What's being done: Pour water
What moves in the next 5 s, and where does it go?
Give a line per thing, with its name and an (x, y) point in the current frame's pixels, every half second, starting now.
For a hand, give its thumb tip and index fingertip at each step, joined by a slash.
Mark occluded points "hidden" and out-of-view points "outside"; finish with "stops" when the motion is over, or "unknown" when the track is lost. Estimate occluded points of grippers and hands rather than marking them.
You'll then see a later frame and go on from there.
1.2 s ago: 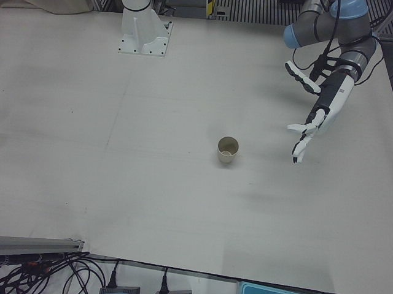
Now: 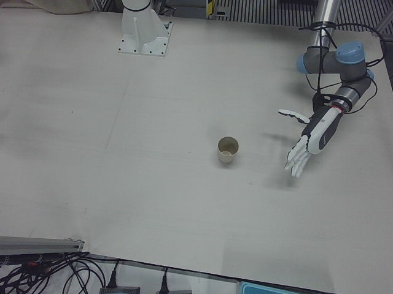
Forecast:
beige cup: (228, 150) (228, 150) (226, 149) (225, 148) (223, 148) (223, 147) (223, 146) (223, 144) (217, 136) (212, 129) (218, 129)
white five-fingered robot hand: (279, 111)/(288, 159) (255, 120)/(255, 161) (242, 124)/(240, 164) (229, 128)/(226, 168) (217, 132)/(213, 171) (217, 133)/(213, 163) (217, 134)/(213, 156) (216, 134)/(212, 148) (208, 128)/(206, 141) (200, 122)/(200, 134) (205, 122)/(207, 134)

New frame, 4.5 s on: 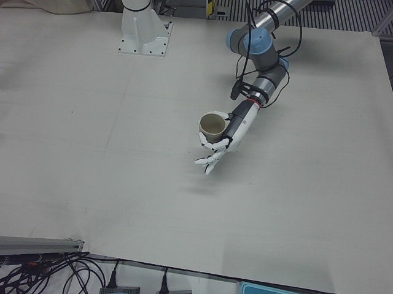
beige cup: (212, 129) (218, 129) (225, 130) (236, 129) (251, 128) (243, 125) (183, 109) (117, 91) (84, 83) (98, 91) (112, 99)
white five-fingered robot hand: (200, 122)/(200, 134) (206, 122)/(207, 134) (212, 123)/(214, 134) (222, 122)/(226, 133) (237, 121)/(242, 131) (229, 118)/(233, 128) (174, 101)/(172, 112) (111, 82)/(104, 94) (81, 74)/(70, 87) (95, 81)/(84, 95) (108, 89)/(98, 103)

